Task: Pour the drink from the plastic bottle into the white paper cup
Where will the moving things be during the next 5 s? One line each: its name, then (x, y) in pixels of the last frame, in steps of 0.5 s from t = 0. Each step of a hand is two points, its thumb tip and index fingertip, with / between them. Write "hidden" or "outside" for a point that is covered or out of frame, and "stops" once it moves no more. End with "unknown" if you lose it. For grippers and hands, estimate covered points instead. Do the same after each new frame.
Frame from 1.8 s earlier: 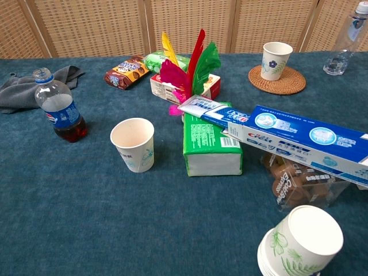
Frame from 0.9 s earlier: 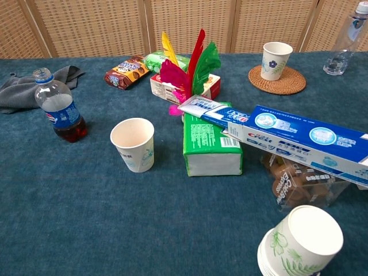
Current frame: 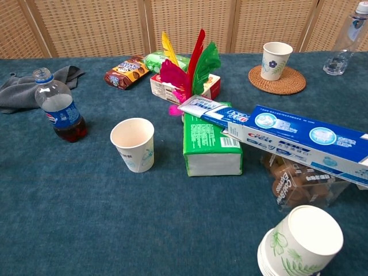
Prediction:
plastic cola bottle with blue label: (60, 108) (60, 108) (60, 108) (60, 108) (61, 108) (62, 108) (66, 107) (51, 100) (35, 91) (48, 90) (63, 95)
five-fingered robot hand: outside (28, 126)/(29, 72) (40, 126)/(38, 72) (54, 125)/(52, 73) (66, 125)/(64, 73) (72, 124)/(69, 72) (76, 118)/(79, 89) (60, 112)/(67, 90) (42, 108)/(56, 83) (51, 110)/(71, 85) (63, 115)/(89, 86)

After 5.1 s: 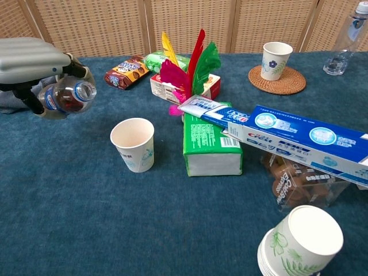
plastic cola bottle with blue label: (66, 97) (79, 99) (88, 98) (94, 99) (96, 100) (97, 100) (97, 101) (97, 100) (93, 99) (71, 95) (57, 102)
five-fingered robot hand: (65, 116)/(93, 86) (76, 118)/(108, 88) (82, 114)/(116, 87) (86, 112)/(122, 88) (88, 111)/(125, 89) (88, 109)/(127, 89) (88, 109)/(127, 90) (88, 110)/(126, 89) (83, 114)/(114, 90) (67, 114)/(88, 87) (59, 120)/(71, 93)

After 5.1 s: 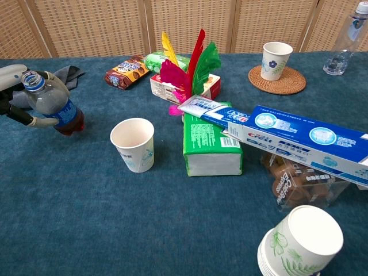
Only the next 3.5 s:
plastic cola bottle with blue label: (55, 104) (57, 109) (62, 105) stops
five-fingered robot hand: (57, 121)/(68, 95) (60, 125)/(69, 98) (60, 121)/(70, 85) (52, 121)/(62, 77) (35, 125)/(41, 71) outside outside outside

